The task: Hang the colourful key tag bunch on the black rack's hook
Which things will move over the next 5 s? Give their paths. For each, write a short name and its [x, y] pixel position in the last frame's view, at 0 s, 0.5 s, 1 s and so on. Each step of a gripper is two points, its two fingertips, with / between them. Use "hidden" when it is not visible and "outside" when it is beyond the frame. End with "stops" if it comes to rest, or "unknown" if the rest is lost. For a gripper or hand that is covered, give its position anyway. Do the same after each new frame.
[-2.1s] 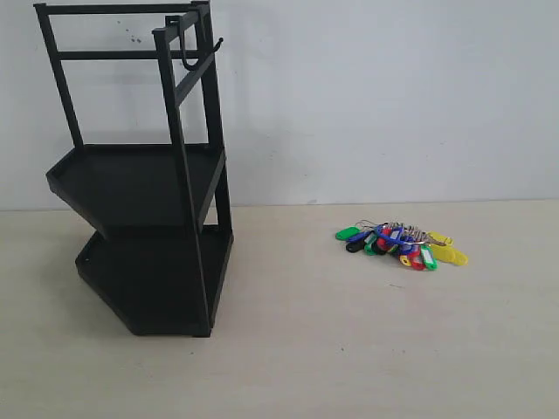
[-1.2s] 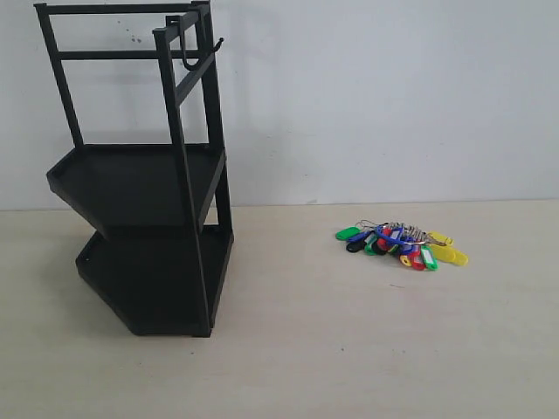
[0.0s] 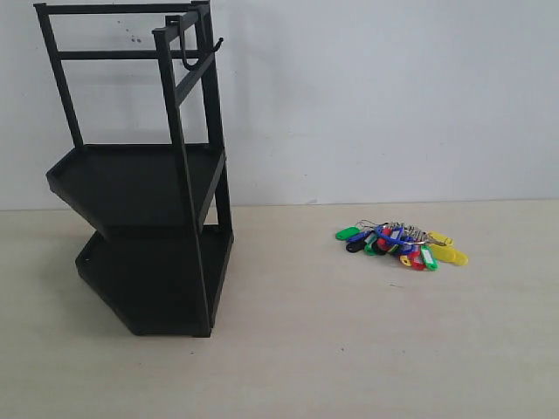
robot's right gripper: outside outside outside [468, 213]/[468, 213] [388, 223]/[389, 223] [376, 212]/[376, 212] [396, 222]/[396, 222] [378, 242]/[392, 225] [378, 243]/[393, 224] [386, 244]/[401, 226] [381, 249]/[396, 231]

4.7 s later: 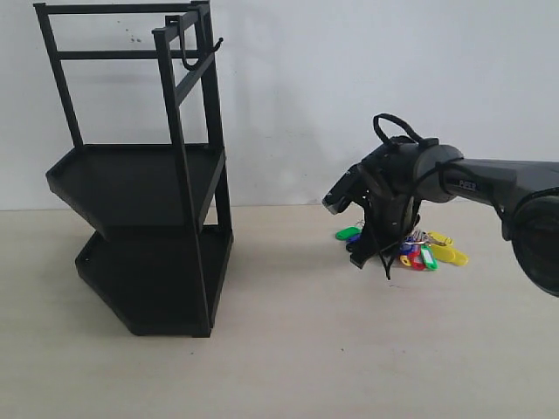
colourful key tag bunch: [401, 245] [408, 248] [396, 239] [372, 223] [349, 195] [327, 164] [284, 155] [277, 152] [271, 159] [295, 157] [218, 132]
robot's right gripper: [384, 251]/[399, 233] [385, 250]/[400, 234] [391, 233]/[394, 231] [368, 182]/[370, 181] [350, 121]/[354, 120] [338, 171]/[341, 172] [296, 105]/[299, 106] [310, 60]/[314, 61] [287, 70]/[291, 70] [280, 86]/[284, 86] [247, 73]/[251, 73]

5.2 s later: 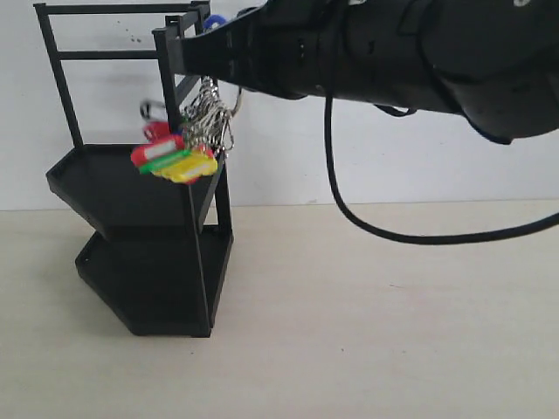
colourful key tag bunch: [188, 122] [282, 116] [232, 129] [225, 141] [225, 150] [205, 153] [210, 155] [205, 154] stops
robot's right gripper: [222, 44]/[227, 44] [293, 29]/[297, 28] [214, 51]/[218, 49] [189, 69]/[193, 66] [194, 79]/[198, 76] [185, 87]/[233, 58] [310, 15]/outside outside outside stops

